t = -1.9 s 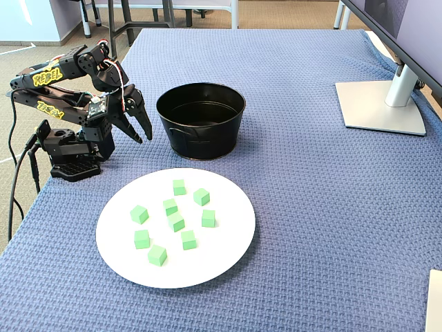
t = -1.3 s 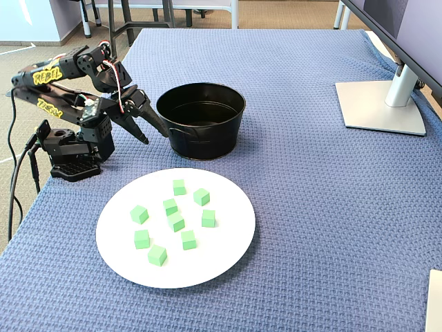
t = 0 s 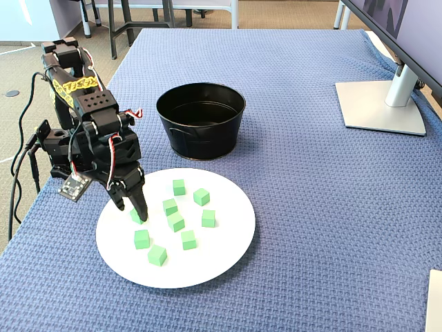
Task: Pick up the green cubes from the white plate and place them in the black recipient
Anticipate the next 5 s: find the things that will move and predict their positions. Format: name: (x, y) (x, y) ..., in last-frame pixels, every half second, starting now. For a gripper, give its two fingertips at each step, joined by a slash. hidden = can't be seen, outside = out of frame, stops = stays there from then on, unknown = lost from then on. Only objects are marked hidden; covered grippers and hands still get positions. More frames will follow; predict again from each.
green cube: (139, 214) (140, 214) (141, 214) (133, 199) (168, 99) (197, 100) (196, 129) stops
gripper: (124, 213)/(138, 219) (126, 218)/(138, 223) (132, 213)/(141, 217) (130, 201)/(132, 202) (167, 98)/(169, 97) (194, 101)/(196, 100) (192, 103)/(221, 90) (182, 145)/(214, 139) (169, 179)/(194, 176) (159, 189)/(181, 186) (162, 198)/(182, 195)

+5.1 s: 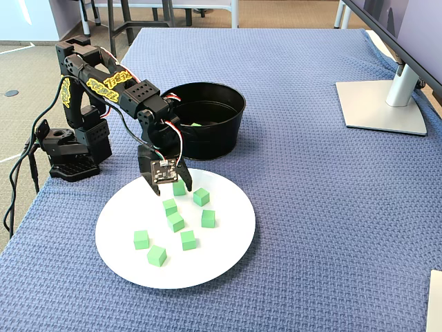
green cube: (179, 187) (179, 187) (171, 183) (190, 131) (203, 108) hidden hidden hidden hidden hidden hidden
green cube: (170, 207) (170, 207) (170, 207) (170, 207) (170, 207) (170, 207) (170, 207) (170, 207) (169, 207) (168, 207) (171, 168)
gripper: (162, 198)/(182, 195) (167, 192)/(182, 189) (168, 185)/(170, 184) (187, 114)/(189, 113) (201, 108)/(204, 106) (198, 102)/(219, 92) (165, 168)/(186, 160) (159, 202)/(178, 192) (160, 214)/(180, 204) (163, 216)/(170, 213) (169, 178)/(171, 177)

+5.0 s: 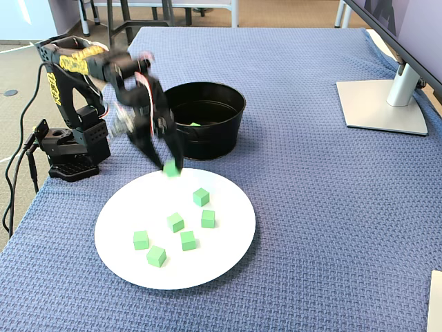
green cube: (171, 168) (193, 100) (206, 131) (206, 131) (206, 131) hidden hidden hidden hidden (206, 131) (206, 130)
green cube: (201, 197) (201, 197) (201, 197) (201, 197) (201, 197) (201, 197) (201, 197) (201, 197) (197, 180) (192, 154) hidden
gripper: (169, 178)/(171, 177) (192, 104)/(194, 103) (195, 107)/(221, 97) (191, 164)/(214, 165) (187, 184)/(204, 192) (191, 194)/(208, 203) (197, 195)/(211, 203) (199, 196)/(212, 203) (196, 193)/(198, 194) (193, 115)/(194, 114) (192, 104)/(202, 100)

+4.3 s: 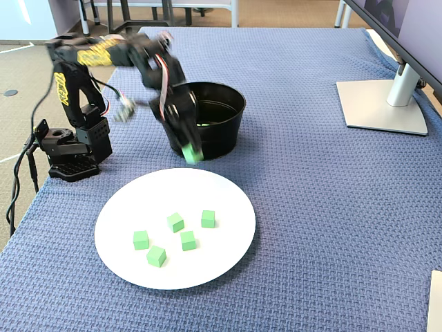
green cube: (142, 239) (142, 239) (142, 239) (142, 239) (142, 239) (142, 239) (142, 239) (142, 239) (147, 220) (162, 172) (174, 134)
gripper: (191, 154)/(193, 154) (194, 101)/(196, 101) (194, 102)/(218, 92) (174, 158)/(193, 152) (148, 202)/(167, 194) (137, 223)/(155, 215) (132, 237)/(152, 232) (127, 246)/(147, 243) (128, 247)/(132, 247) (138, 220)/(141, 220) (178, 126)/(181, 125)

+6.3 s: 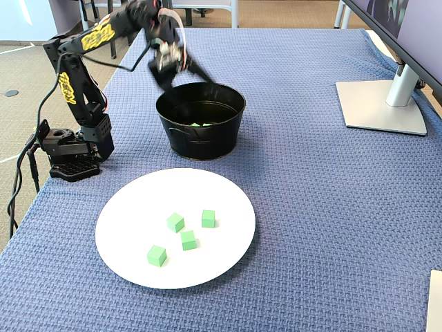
green cube: (175, 222) (175, 222) (175, 222) (175, 222) (175, 222) (175, 222) (171, 193) (167, 164) hidden hidden hidden
gripper: (193, 112)/(214, 102) (166, 193)/(186, 183) (160, 222)/(180, 214) (159, 223)/(178, 212) (161, 227)/(180, 215) (165, 234)/(178, 225) (169, 236)/(172, 235) (163, 182)/(166, 181) (179, 108)/(182, 107) (200, 116)/(205, 114) (208, 110)/(222, 101)

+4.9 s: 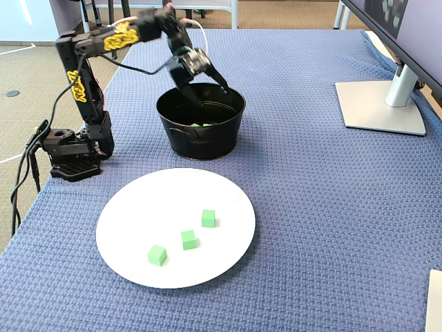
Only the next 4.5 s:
green cube: (209, 219) (209, 219) (209, 219) (209, 219) (209, 219) (208, 210) (202, 165) (210, 120) hidden hidden
gripper: (207, 109)/(223, 99) (190, 149)/(191, 148) (188, 205)/(196, 205) (193, 227)/(213, 225) (196, 232)/(211, 231) (200, 224)/(211, 223) (195, 201)/(197, 201) (211, 121)/(214, 120) (209, 113)/(218, 110) (210, 109)/(244, 95)

